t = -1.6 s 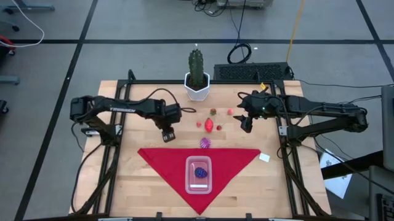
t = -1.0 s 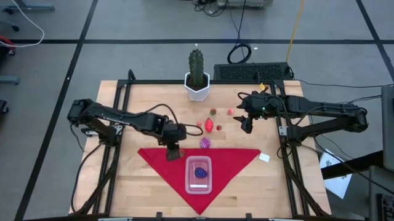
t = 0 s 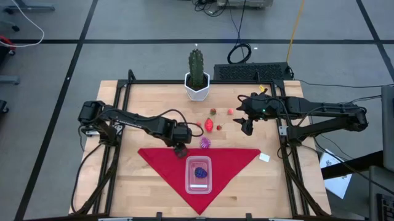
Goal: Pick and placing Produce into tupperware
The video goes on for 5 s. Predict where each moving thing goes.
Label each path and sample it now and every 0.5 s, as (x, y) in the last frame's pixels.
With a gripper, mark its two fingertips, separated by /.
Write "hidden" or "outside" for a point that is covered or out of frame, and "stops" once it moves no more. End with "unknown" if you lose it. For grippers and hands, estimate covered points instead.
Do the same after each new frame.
robot's left gripper: (176, 141)/(181, 148) (175, 142)/(183, 148) (176, 148)/(185, 153) (179, 148)/(188, 154) (178, 148)/(187, 154) (177, 149)/(186, 155) (177, 149)/(186, 155) (177, 148)/(186, 154) stops

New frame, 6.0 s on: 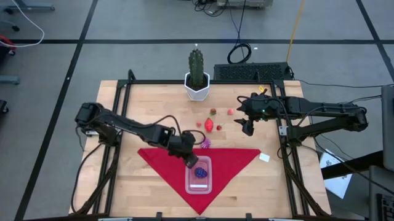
robot's left gripper: (192, 155)/(195, 158) (194, 162)/(197, 166) (197, 159)/(200, 163) (194, 163)/(197, 167) (194, 163)/(197, 167) (194, 165)/(197, 169) (194, 166)/(197, 170) (195, 165)/(200, 172) (194, 158)/(200, 168) (180, 122)/(186, 131) (181, 120)/(185, 129)

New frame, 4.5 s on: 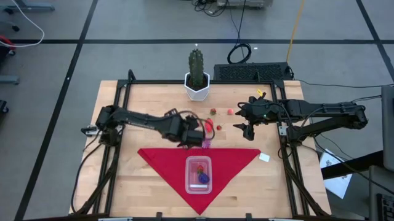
robot's left gripper: (180, 122)/(186, 131) (181, 120)/(185, 129) (174, 121)/(179, 129) (176, 117)/(180, 126) stops
robot's right gripper: (233, 125)/(235, 115) (234, 126)/(235, 116) (226, 124)/(227, 114) (228, 118)/(230, 108) (235, 118)/(237, 108) (233, 119)/(236, 106) (234, 121)/(238, 107) (229, 120)/(231, 107) stops

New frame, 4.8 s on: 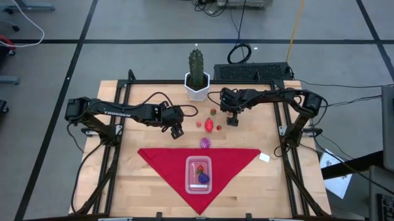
pink strawberry: (230, 112) (230, 112) (230, 113) hidden (209, 149) hidden hidden hidden hidden hidden hidden
robot's left gripper: (177, 115)/(181, 124) (177, 115)/(181, 124) (177, 115)/(181, 124) (177, 115)/(181, 124) (164, 118)/(169, 126) (151, 113)/(156, 122) (137, 106)/(143, 115) (132, 105)/(140, 113) stops
robot's right gripper: (228, 119)/(230, 106) (228, 117)/(231, 108) (229, 115)/(230, 110) (228, 122)/(228, 118) (214, 144)/(214, 140) (206, 163)/(205, 159) (202, 173)/(202, 169) (202, 170)/(202, 166) stops

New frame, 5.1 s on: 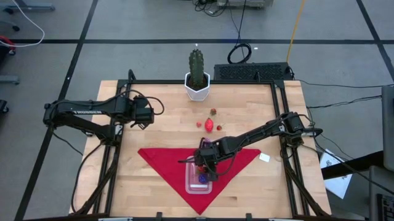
robot's left gripper: (133, 105)/(141, 113) (134, 105)/(141, 113) (150, 111)/(157, 119) (169, 114)/(174, 123) (173, 113)/(177, 122) (171, 110)/(176, 119) (170, 109)/(175, 118) (166, 108)/(171, 117) (159, 101)/(165, 110) (135, 94)/(144, 100) (132, 92)/(141, 98)
robot's right gripper: (204, 170)/(203, 163) (204, 174)/(202, 167) (212, 145)/(211, 138) (215, 144)/(215, 137) (213, 136)/(212, 129) (213, 131)/(213, 124) (204, 134)/(208, 127) (199, 129)/(203, 124) (202, 127)/(207, 122) (201, 122)/(207, 118) (205, 124)/(213, 121)

